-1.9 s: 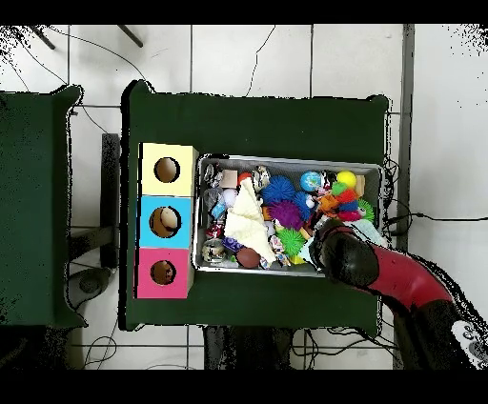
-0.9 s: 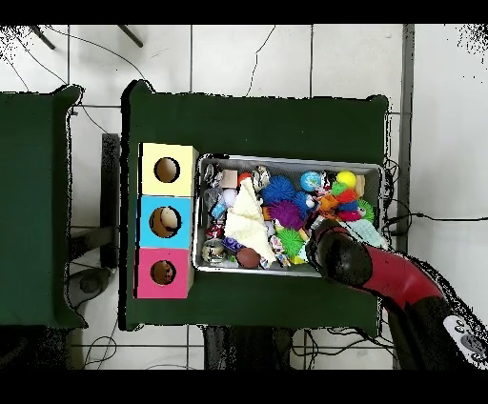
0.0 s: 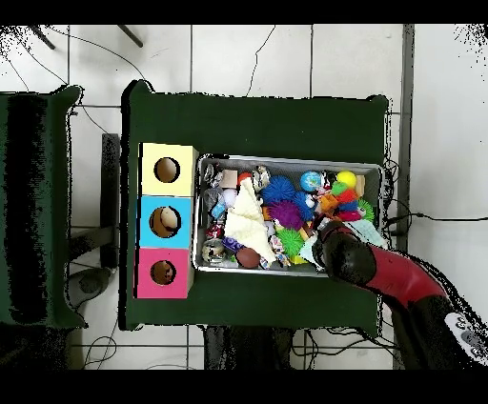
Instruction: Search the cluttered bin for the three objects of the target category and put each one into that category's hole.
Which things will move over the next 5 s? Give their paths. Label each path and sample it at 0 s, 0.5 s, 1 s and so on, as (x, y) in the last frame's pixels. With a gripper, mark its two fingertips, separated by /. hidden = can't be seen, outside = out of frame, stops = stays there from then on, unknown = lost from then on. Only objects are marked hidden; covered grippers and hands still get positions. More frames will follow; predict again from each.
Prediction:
small orange toy: (324, 209) (324, 209) (324, 208) (324, 207) hidden hidden hidden hidden hidden (175, 264) (172, 264)
gripper: (321, 216)/(332, 224) (325, 218)/(336, 225) (328, 214)/(335, 219) (334, 213)/(334, 213) (330, 209)/(330, 209) (309, 199)/(310, 199) (267, 213)/(268, 213) (237, 236)/(238, 236) (214, 251)/(215, 251) (179, 262)/(180, 262) (175, 263)/(176, 264)

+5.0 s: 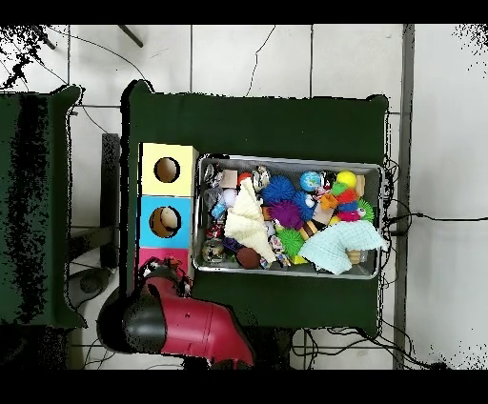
small orange toy: (172, 264) (185, 256) (189, 252) (188, 252) (183, 253) (163, 268) (169, 269) (191, 250) (187, 250) (181, 252) (162, 266)
gripper: (176, 263)/(176, 263) (190, 254)/(191, 254) (191, 250)/(192, 251) (190, 250)/(191, 251) (188, 251)/(189, 252) (172, 277)/(173, 278) (179, 272)/(179, 272) (195, 249)/(195, 249) (190, 248)/(191, 248) (184, 249)/(184, 249) (165, 264)/(166, 264)

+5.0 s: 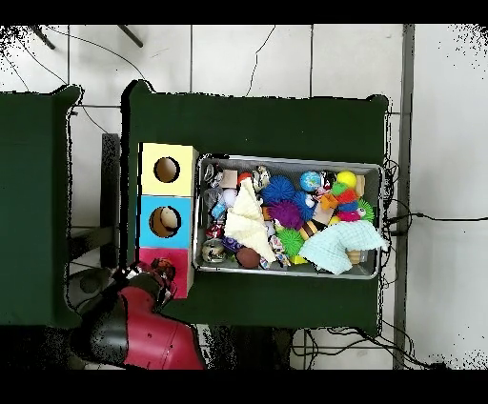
small orange toy: (162, 266) (164, 268) (172, 261) (172, 261) (171, 262) (168, 265) (164, 268) (163, 270) (164, 272) hidden hidden
gripper: (165, 264)/(166, 264) (168, 266)/(168, 266) (175, 258)/(175, 259) (174, 258)/(175, 259) (174, 261)/(174, 261) (173, 265)/(174, 265) (169, 270)/(170, 270) (170, 267)/(171, 268) (173, 268)/(174, 269) (167, 261)/(176, 268) (164, 265)/(173, 272)

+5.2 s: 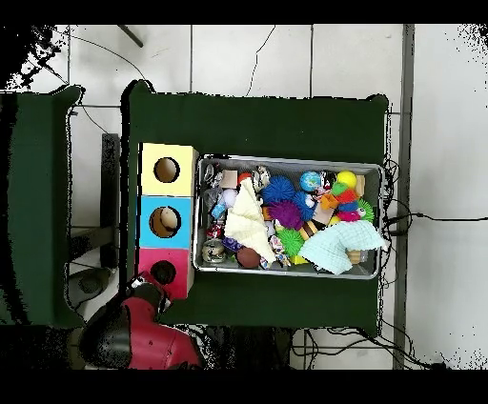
gripper: (165, 274)/(166, 274) (163, 286)/(163, 286) (171, 290)/(171, 290) (217, 262)/(217, 262) (242, 240)/(242, 240) (249, 233)/(249, 233) (261, 224)/(261, 224) (264, 219)/(264, 219) (259, 218)/(259, 218) (271, 215)/(271, 215) (306, 211)/(306, 211)

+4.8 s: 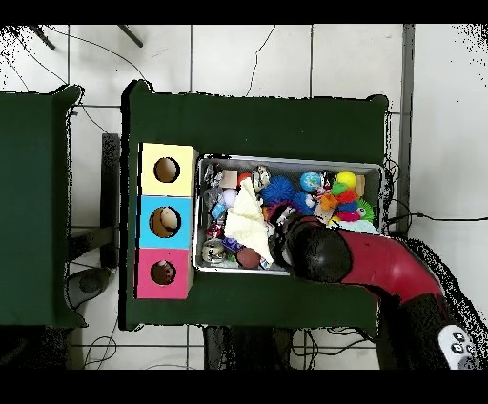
gripper: (286, 214)/(286, 214) (318, 205)/(318, 205) (316, 202)/(316, 202) (304, 200)/(312, 205) (309, 197)/(323, 206) (330, 204)/(342, 213) (313, 213)/(326, 220) (305, 220)/(318, 226) (316, 225)/(330, 232) (335, 228)/(350, 234) (330, 224)/(346, 228)

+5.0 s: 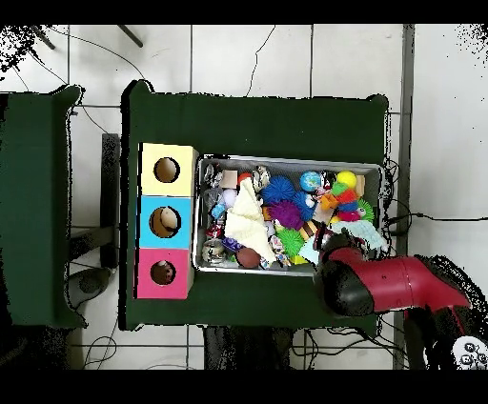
light blue cloth: (341, 244) (341, 244) (341, 244) (343, 244) (344, 244) (338, 239) (324, 224) (300, 220) (286, 218) (277, 216) (271, 214)
gripper: (330, 224)/(345, 228) (329, 230)/(345, 233) (340, 239)/(355, 244) (341, 242)/(355, 247) (354, 246)/(354, 246) (353, 237)/(353, 237) (333, 223)/(333, 223) (304, 221)/(304, 221) (285, 220)/(285, 220) (269, 219)/(270, 219) (259, 214)/(272, 221)

